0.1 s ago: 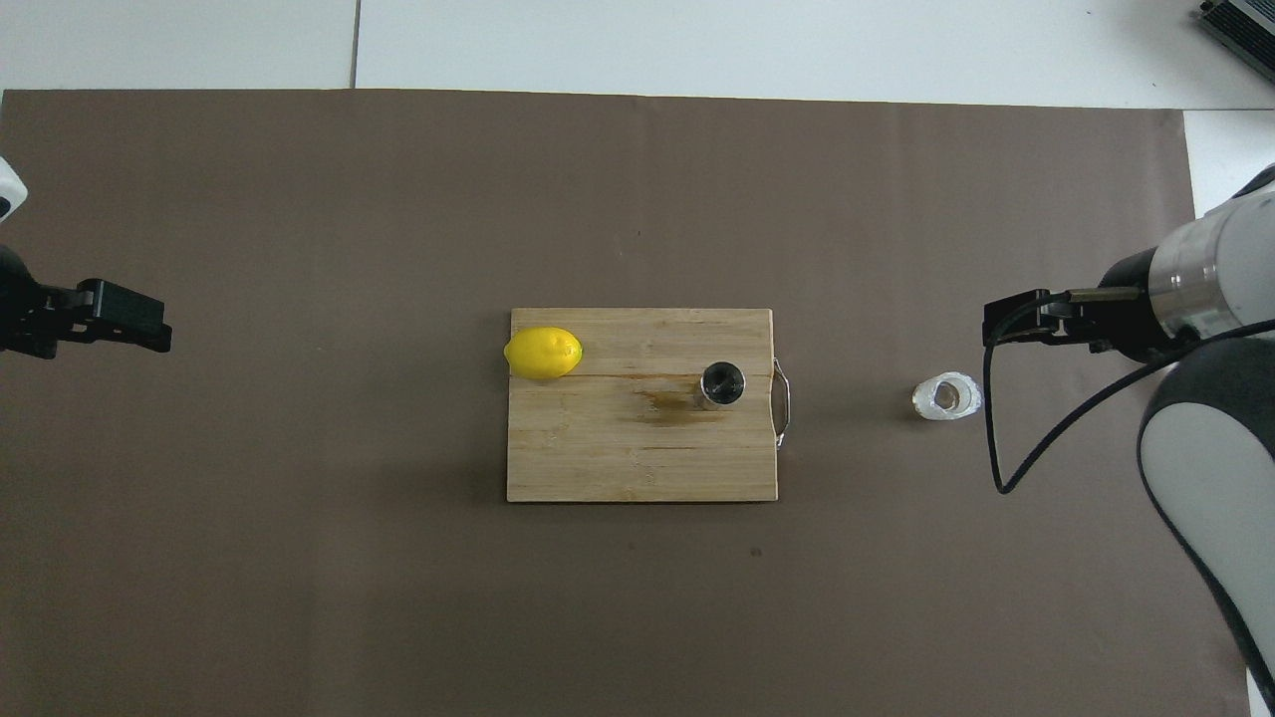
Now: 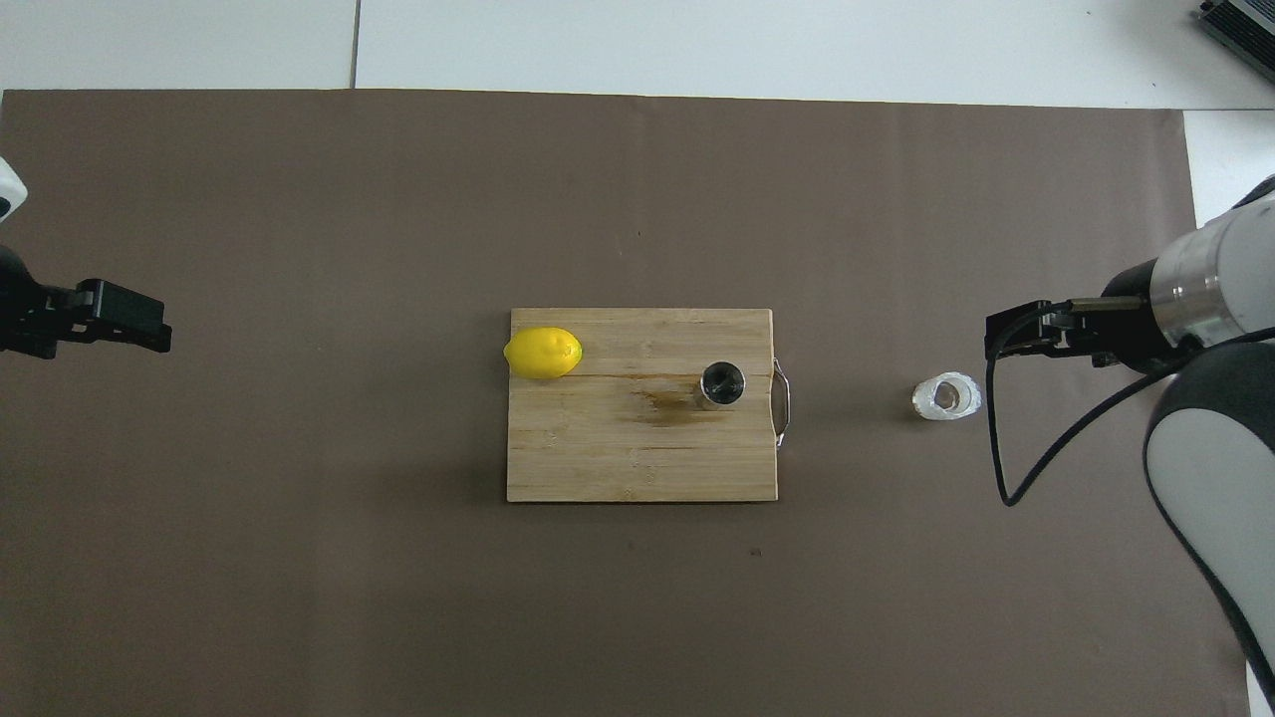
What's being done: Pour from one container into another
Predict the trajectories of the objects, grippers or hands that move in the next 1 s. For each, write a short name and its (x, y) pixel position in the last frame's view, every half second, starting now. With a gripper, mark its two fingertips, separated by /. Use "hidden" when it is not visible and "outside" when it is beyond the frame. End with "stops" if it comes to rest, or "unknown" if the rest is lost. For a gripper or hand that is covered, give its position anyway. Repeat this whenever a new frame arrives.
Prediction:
robot's right gripper: (1087, 352)/(987, 346) (1113, 358)/(1009, 351) (1113, 356)/(1008, 350)

